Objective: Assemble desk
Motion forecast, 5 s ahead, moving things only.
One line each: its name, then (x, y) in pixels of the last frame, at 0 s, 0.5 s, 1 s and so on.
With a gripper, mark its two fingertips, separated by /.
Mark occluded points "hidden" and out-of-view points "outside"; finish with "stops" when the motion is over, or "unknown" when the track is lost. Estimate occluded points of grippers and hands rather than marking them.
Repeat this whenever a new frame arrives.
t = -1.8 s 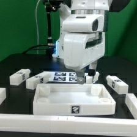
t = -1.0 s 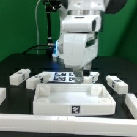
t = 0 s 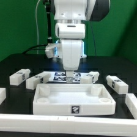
white square tabletop: (74, 99) (74, 99) (74, 99) (73, 99) (71, 99) (81, 102) (89, 105) (90, 106) stops
gripper: (69, 81)/(68, 76) (64, 89)/(64, 82) (60, 94)/(61, 86) (60, 91)/(61, 89) (60, 90)/(60, 90) (68, 93)/(68, 92) (79, 96)/(79, 96) (79, 97)/(80, 96) (76, 97)/(78, 91) (85, 82)/(90, 77) (99, 81)/(104, 76)

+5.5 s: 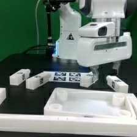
white table leg: (118, 84) (118, 84) (118, 84) (118, 84) (118, 84) (118, 84) (118, 84) (118, 84) (118, 84) (118, 84) (117, 78)
gripper: (99, 79)/(113, 75) (107, 79)/(127, 77) (113, 79)/(133, 78) (114, 78)/(133, 77) (113, 78)/(132, 77) (112, 83)/(131, 82) (111, 87)/(130, 86) (110, 85)/(128, 84) (113, 89)/(132, 87) (118, 89)/(127, 88) (118, 85)/(127, 84)

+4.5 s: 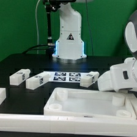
white table leg: (118, 84) (117, 78) (116, 72) (119, 66) (123, 63) (129, 65) (135, 66) (136, 67) (135, 72) (134, 76) (133, 80)
gripper: (118, 89)/(127, 88) (118, 85)/(127, 84) (116, 71)/(125, 71) (117, 63)/(127, 62) (122, 58)/(132, 58) (129, 51)/outside (133, 51)/outside (136, 45)/outside (132, 51)/outside (132, 52)/outside (131, 56)/outside

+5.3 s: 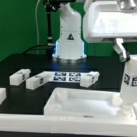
white table leg: (132, 83) (130, 86) (129, 89) (129, 92) (129, 93) (129, 93) (129, 93) (129, 93) (128, 92) stops
gripper: (128, 60)/outside (126, 64)/outside (125, 67)/(136, 67) (125, 72)/(136, 71) (122, 72)/outside (122, 66)/outside (122, 65)/outside (121, 69)/outside (119, 71)/outside (117, 79)/outside (124, 78)/(136, 76)

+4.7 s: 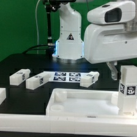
gripper: (119, 79)/outside (124, 78)/(136, 76) (124, 78)/outside (124, 77)/outside (127, 76)/(136, 80) (121, 74)/outside (122, 76)/outside (121, 78)/outside (121, 81)/outside (125, 81)/outside (126, 80)/(136, 78)

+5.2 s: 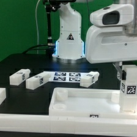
gripper: (125, 79)/outside (123, 80)/(136, 81) (124, 79)/(135, 82) (121, 78)/outside (120, 79)/outside (119, 82)/outside (118, 85)/outside (125, 84)/(135, 82) (124, 83)/(136, 82) (124, 83)/outside (124, 82)/(136, 85)

